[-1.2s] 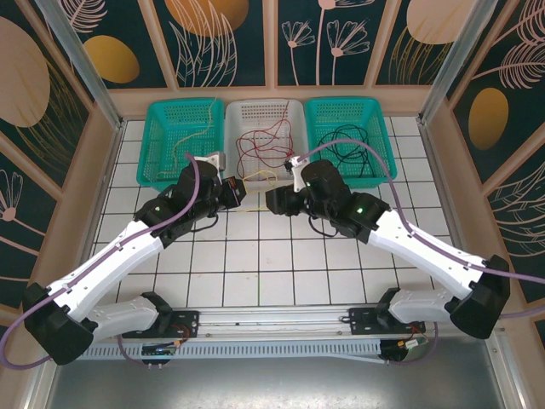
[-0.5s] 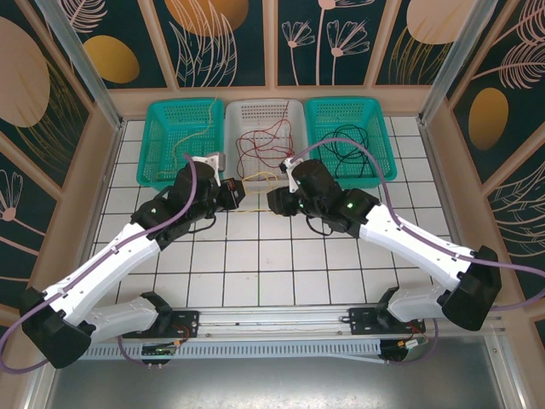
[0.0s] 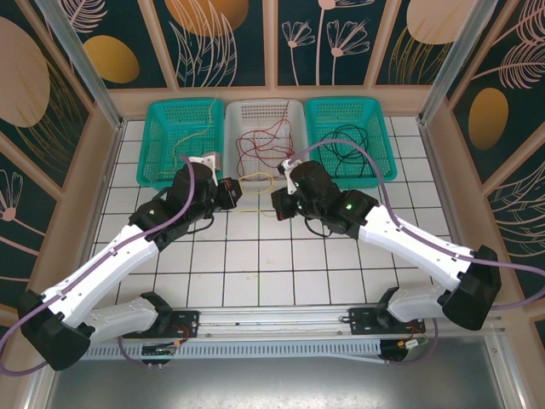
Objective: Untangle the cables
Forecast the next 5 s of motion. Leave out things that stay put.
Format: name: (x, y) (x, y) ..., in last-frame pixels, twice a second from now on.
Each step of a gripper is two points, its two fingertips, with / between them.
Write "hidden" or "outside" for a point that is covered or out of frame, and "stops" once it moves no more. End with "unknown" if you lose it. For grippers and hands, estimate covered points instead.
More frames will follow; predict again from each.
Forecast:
yellow cable: (257, 193) (238, 187) (279, 176) (313, 142) (333, 134) (329, 128) (312, 129) (307, 138) (303, 142) (299, 143) (238, 124)
robot's left gripper: (238, 185)/(238, 185) (205, 166)/(205, 166) (198, 182)/(198, 182) (232, 203)/(232, 203) (267, 232)/(267, 233) (200, 184)/(235, 194) (235, 153)/(270, 176) (268, 152)/(295, 179) (293, 169)/(294, 169) (291, 163)/(291, 163) (247, 135)/(247, 135)
robot's right gripper: (274, 197)/(274, 197) (261, 218)/(261, 217) (332, 155)/(332, 155) (386, 73)/(386, 73) (386, 65)/(386, 65) (382, 55)/(382, 55) (339, 73)/(339, 73) (327, 84)/(327, 84) (324, 88)/(324, 88) (332, 94)/(332, 94) (338, 103)/(353, 110)

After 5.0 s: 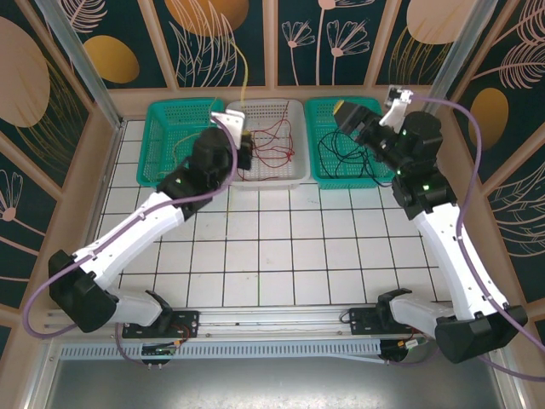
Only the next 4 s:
yellow cable: (238, 124) (184, 72) (191, 92) (198, 112) (204, 129) stops
robot's left gripper: (245, 133)/(245, 133) (184, 98)/(184, 98) (195, 114)/(195, 114) (192, 108)/(192, 108) (179, 131)/(207, 124) (141, 113)/(174, 101) (136, 188)/(166, 176) (134, 191)/(164, 179) (137, 192)/(167, 183)
robot's right gripper: (338, 104)/(353, 111) (340, 155)/(354, 161) (337, 166)/(351, 172) (335, 169)/(349, 175) (338, 165)/(354, 171) (372, 142)/(397, 148) (397, 183)/(426, 201) (394, 196)/(422, 210) (366, 189)/(394, 193)

